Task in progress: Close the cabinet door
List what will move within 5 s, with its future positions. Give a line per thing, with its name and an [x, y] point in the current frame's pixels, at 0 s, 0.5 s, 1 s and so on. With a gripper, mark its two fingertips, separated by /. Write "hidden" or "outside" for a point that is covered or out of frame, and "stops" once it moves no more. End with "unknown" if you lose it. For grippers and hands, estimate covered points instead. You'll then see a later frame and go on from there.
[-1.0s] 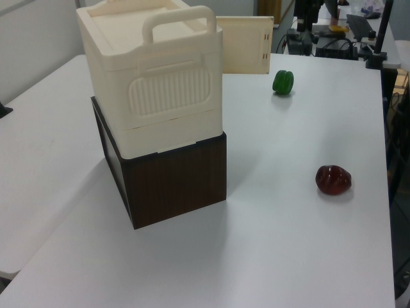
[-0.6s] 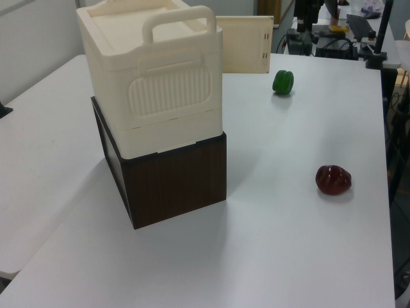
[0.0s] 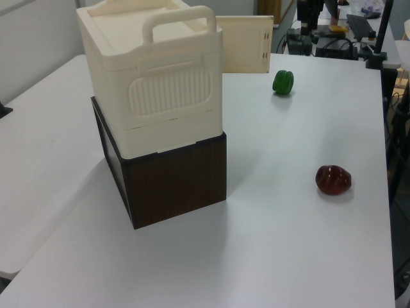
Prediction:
cream cabinet door: [228, 44] [228, 44] [228, 44] [228, 44] [228, 45] [224, 51] [218, 55] [210, 59] [203, 61] hidden hidden
gripper: [314, 29]/[306, 35] [309, 34]/[309, 34] [300, 34]/[300, 34] [279, 38]/[279, 38] [258, 46]/[258, 46] [248, 57]/[248, 57] [242, 67]/[243, 67] [235, 73]/[236, 74] [220, 78]/[220, 78] [210, 79]/[211, 80] [215, 81]/[215, 81]

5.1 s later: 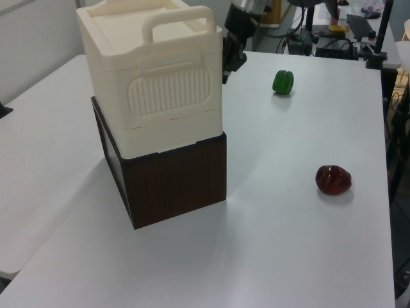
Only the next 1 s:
gripper: [221, 83]/[221, 83] [265, 59]/[265, 60] [286, 44]/[281, 48]

